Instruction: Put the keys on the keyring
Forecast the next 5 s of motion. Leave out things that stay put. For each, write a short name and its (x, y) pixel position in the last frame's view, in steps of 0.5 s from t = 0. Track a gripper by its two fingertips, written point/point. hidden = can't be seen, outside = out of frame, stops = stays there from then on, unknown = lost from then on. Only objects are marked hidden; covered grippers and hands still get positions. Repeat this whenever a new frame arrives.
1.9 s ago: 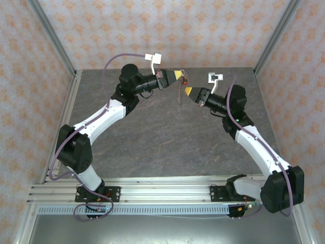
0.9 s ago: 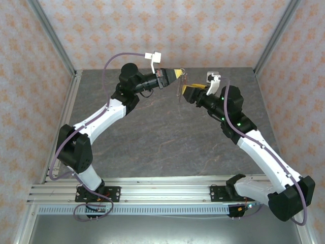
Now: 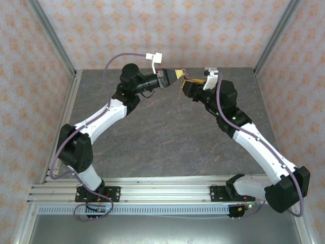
robot's left gripper: (182, 72)/(182, 72) (182, 71)/(182, 71) (181, 71)/(182, 71) (182, 71)/(182, 71) (181, 69)/(181, 69) (181, 68)/(181, 68) (180, 66)/(180, 66) (180, 65)/(180, 65) (179, 65)/(180, 65) (179, 65)/(179, 65) (174, 65)/(177, 64)
robot's right gripper: (184, 81)/(192, 81) (186, 82)/(186, 82) (182, 85)/(182, 85) (178, 87)/(178, 87) (182, 90)/(185, 89) (197, 75)/(199, 75) (192, 60)/(193, 62) (185, 61)/(186, 63) (182, 63)/(183, 64) (182, 63)/(182, 63) (187, 65)/(187, 65)

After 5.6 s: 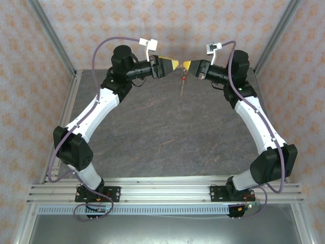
robot's left gripper: (173, 60)/(178, 62) (176, 65)/(180, 67) (177, 63)/(180, 64) (181, 65)/(183, 66) (182, 65)/(182, 65) (183, 69)/(183, 69) (180, 68)/(180, 68) (179, 67)/(180, 67) stops
robot's right gripper: (184, 64)/(184, 64) (183, 67)/(183, 67) (183, 63)/(183, 63) (183, 64)/(183, 64) (183, 64)/(183, 64) (187, 64)/(190, 66) (203, 68)/(209, 72) (199, 75)/(206, 78) (194, 82)/(201, 83) (191, 82)/(197, 83) (191, 75)/(197, 76)

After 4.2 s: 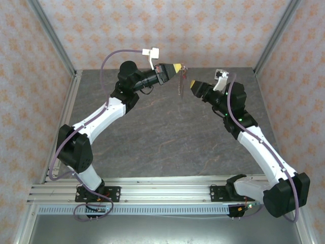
robot's right gripper: (193, 82)/(199, 83) (191, 78)/(197, 79) (190, 73)/(196, 74) (189, 71)/(193, 71) (189, 72)/(189, 72) (187, 72)/(189, 72) (188, 72)/(188, 72) (183, 73)/(183, 73) (185, 73)/(189, 72) (200, 62)/(204, 62) (192, 63)/(194, 65)

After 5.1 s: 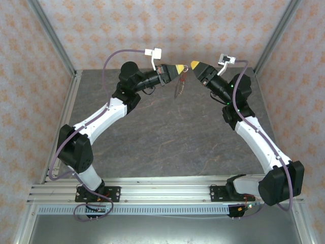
robot's right gripper: (192, 63)/(194, 64) (186, 65)/(186, 66) (186, 66)/(186, 66) (187, 69)/(188, 69) (186, 68)/(188, 70) (189, 66)/(189, 67) (187, 66)/(188, 67) stops

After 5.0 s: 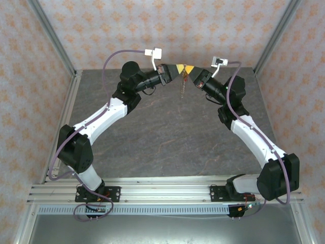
metal keyring holder with rings: (183, 84) (184, 87) (179, 95) (180, 98) (178, 100) (179, 99) (182, 97) (184, 91) (186, 84) (186, 87) (188, 89)
red-headed key: (185, 77) (186, 80) (183, 88) (182, 91) (182, 92) (185, 90) (187, 88) (188, 83) (189, 78) stops
robot's left gripper: (182, 66)/(183, 66) (169, 61)/(174, 62) (171, 63)/(175, 66) (174, 75)/(176, 78) (178, 80)/(180, 83) (182, 82)/(182, 83) (185, 82)/(185, 82) (185, 69)/(185, 69) (187, 69)/(187, 69) stops
robot's right gripper: (187, 67)/(187, 67) (188, 70)/(188, 70) (184, 78)/(184, 78) (183, 84)/(183, 84) (183, 83)/(183, 83) (183, 82)/(183, 82) (189, 77)/(193, 76) (202, 76)/(207, 76) (193, 75)/(197, 74) (191, 77)/(193, 75) (191, 79)/(192, 78)

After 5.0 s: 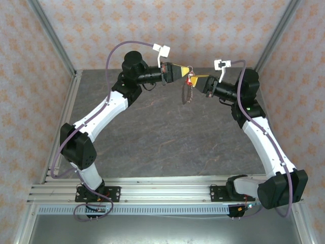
metal keyring holder with rings: (188, 89) (183, 85) (181, 82) (180, 80) (180, 84) (182, 89) (183, 86) (182, 85) (182, 86) (181, 88) (180, 91)
red-headed key: (189, 80) (186, 82) (183, 83) (180, 84) (181, 83) (185, 80) (185, 79) (184, 78) (184, 79) (185, 81) (186, 84)
robot's left gripper: (188, 69)/(188, 69) (188, 69)/(188, 69) (187, 69)/(187, 69) (186, 69)/(186, 69) (186, 69)/(186, 69) (186, 66)/(186, 66) (185, 65)/(185, 65) (185, 64)/(185, 64) (185, 65)/(185, 65) (185, 65)/(185, 65) (180, 62)/(182, 63)
robot's right gripper: (191, 79)/(192, 78) (188, 81)/(188, 81) (186, 83)/(186, 83) (179, 84)/(179, 84) (181, 85)/(182, 84) (194, 86)/(197, 85) (199, 73)/(200, 74) (190, 71)/(191, 72) (189, 69)/(190, 70) (189, 68)/(189, 68) (190, 65)/(190, 65)

